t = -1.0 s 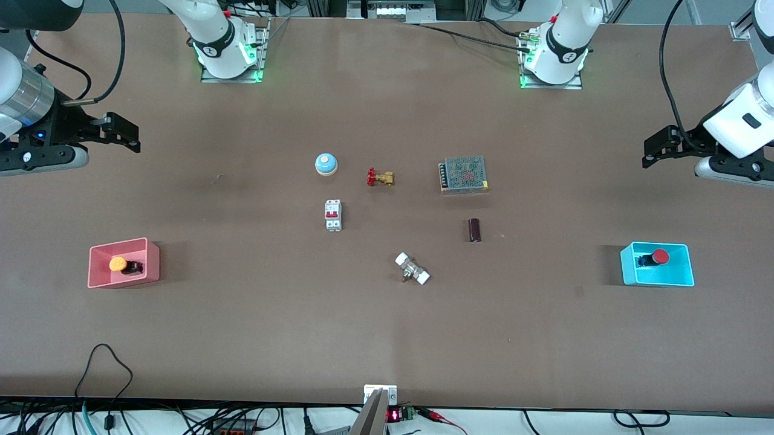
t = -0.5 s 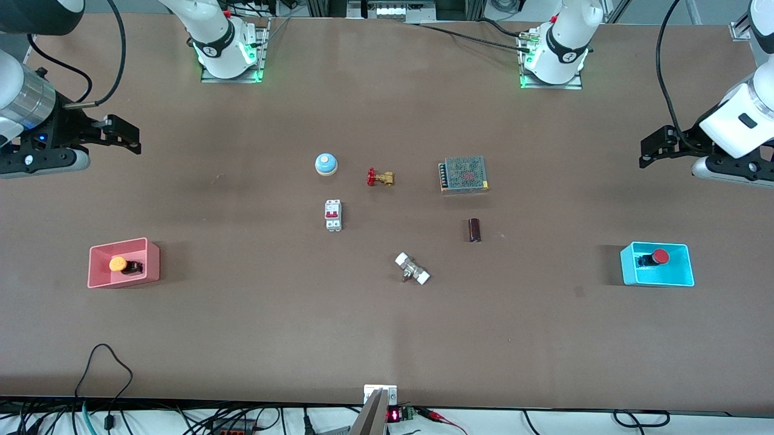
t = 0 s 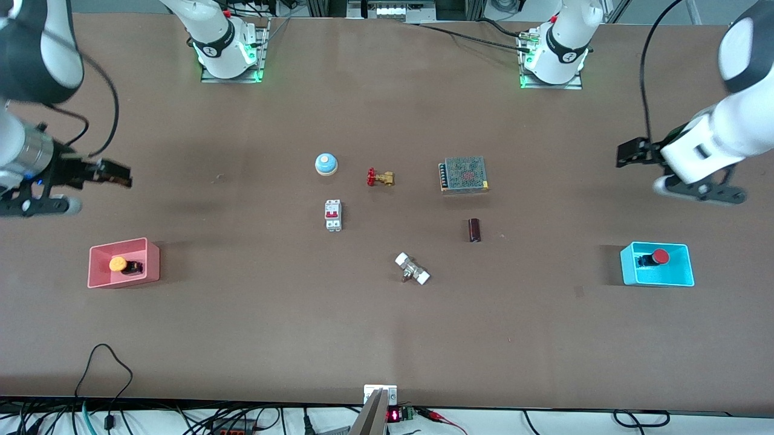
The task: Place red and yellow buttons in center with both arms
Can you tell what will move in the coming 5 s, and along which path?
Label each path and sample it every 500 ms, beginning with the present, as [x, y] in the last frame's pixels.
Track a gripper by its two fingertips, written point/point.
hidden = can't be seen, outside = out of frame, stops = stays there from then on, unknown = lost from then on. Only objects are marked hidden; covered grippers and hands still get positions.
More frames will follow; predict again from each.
red push button: [654, 257] [654, 257] hidden [654, 257] [654, 257] [654, 257] [654, 257] [668, 254] hidden [496, 234] [499, 234]
yellow push button: [125, 265] [125, 265] [125, 265] [125, 265] [125, 265] [125, 265] [125, 265] [125, 265] [125, 265] [119, 258] [131, 235]
robot's left gripper: [619, 164]/[662, 172] [565, 199]/[604, 204] [622, 231]/[665, 232] [643, 263]/[681, 264] [640, 262]/[673, 262] [639, 257]/[664, 258] [647, 259]/[661, 260] [646, 244]/[662, 247] [540, 236]/[555, 240] [500, 238]/[515, 241] [500, 233]/[514, 234]
robot's right gripper: [83, 185]/[128, 183] [68, 233]/[110, 229] [81, 257]/[121, 253] [90, 271]/[128, 266] [97, 271]/[134, 266] [101, 272]/[137, 267] [106, 272]/[139, 266] [115, 272]/[135, 268] [119, 271]/[133, 268] [114, 269]/[128, 266] [115, 234]/[130, 231]

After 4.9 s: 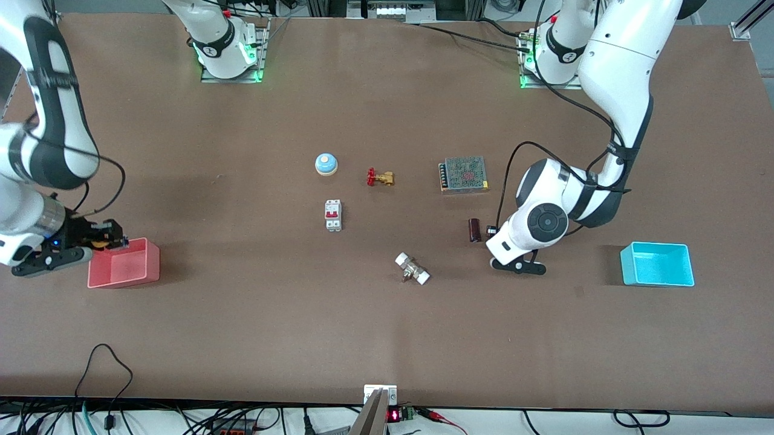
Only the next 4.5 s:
yellow push button: [106, 242] [191, 220] [248, 227] [259, 230] [265, 227] stops
robot's left gripper: [499, 236]/[512, 238] [498, 229]/[521, 231] [502, 229]/[537, 232] [559, 236]/[603, 238] [605, 192]/[655, 194] [632, 182]/[682, 185] [641, 181]/[692, 183] [636, 177]/[686, 180] stops
robot's right gripper: [104, 246]/[118, 242] [186, 226]/[201, 224] [240, 233]/[253, 233] [251, 235]/[264, 235] [257, 234]/[271, 233] [255, 234]/[274, 233] [220, 246]/[256, 246] [119, 215]/[163, 213] [56, 154]/[105, 156] [57, 153]/[106, 155]

